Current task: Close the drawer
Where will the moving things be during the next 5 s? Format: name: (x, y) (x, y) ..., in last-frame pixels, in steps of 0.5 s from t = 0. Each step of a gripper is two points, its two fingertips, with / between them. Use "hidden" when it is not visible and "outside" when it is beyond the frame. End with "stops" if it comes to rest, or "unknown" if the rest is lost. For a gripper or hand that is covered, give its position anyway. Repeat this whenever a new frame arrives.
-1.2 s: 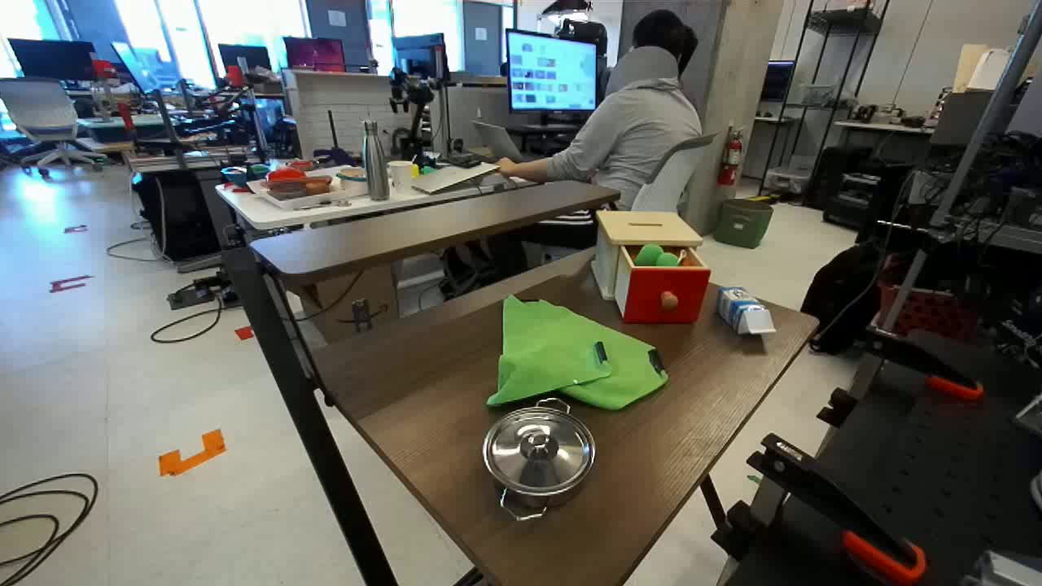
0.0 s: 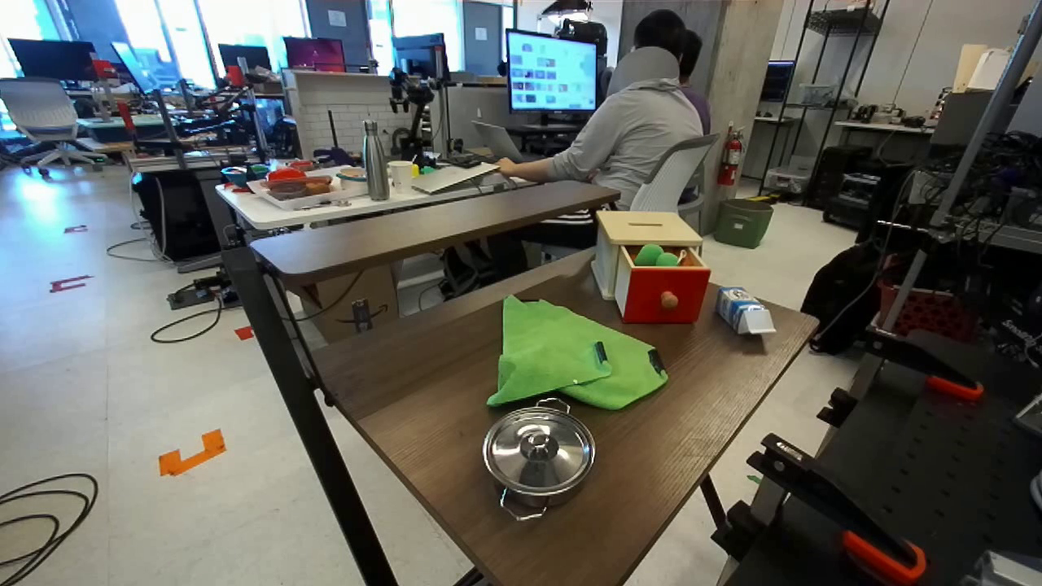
gripper: outside outside (968, 55)/(883, 37) (871, 186)/(787, 182) (825, 254)/(746, 260) (773, 286)/(701, 292) (725, 309)/(659, 311) (709, 303)/(647, 303) (700, 299)/(640, 299) (695, 291)/(637, 291) (693, 284)/(636, 284)

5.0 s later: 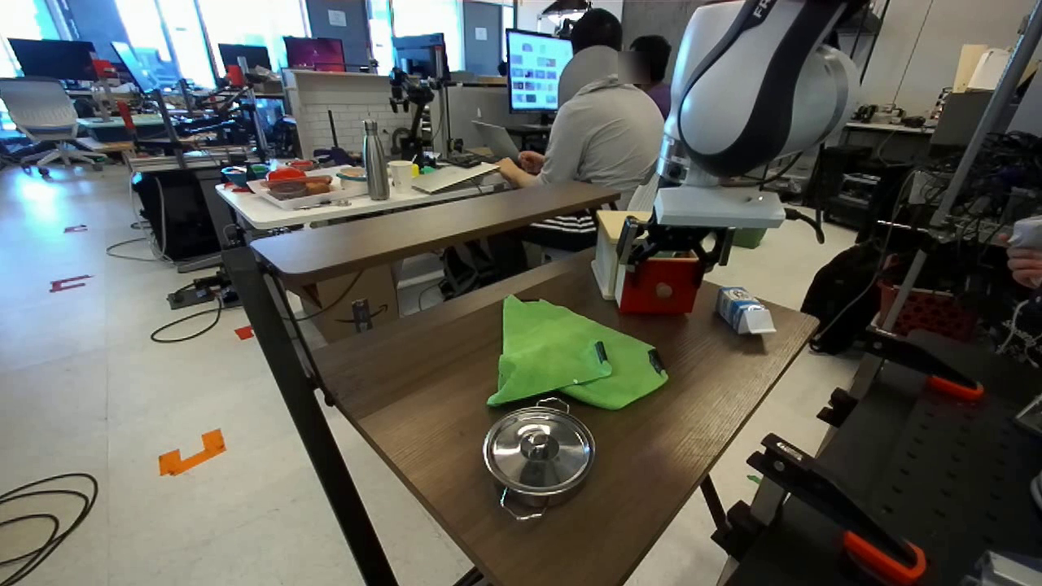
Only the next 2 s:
gripper: (693, 284)/(636, 284) (691, 275)/(637, 273) (693, 266)/(639, 263) (695, 264)/(641, 262) (720, 229)/(663, 225)

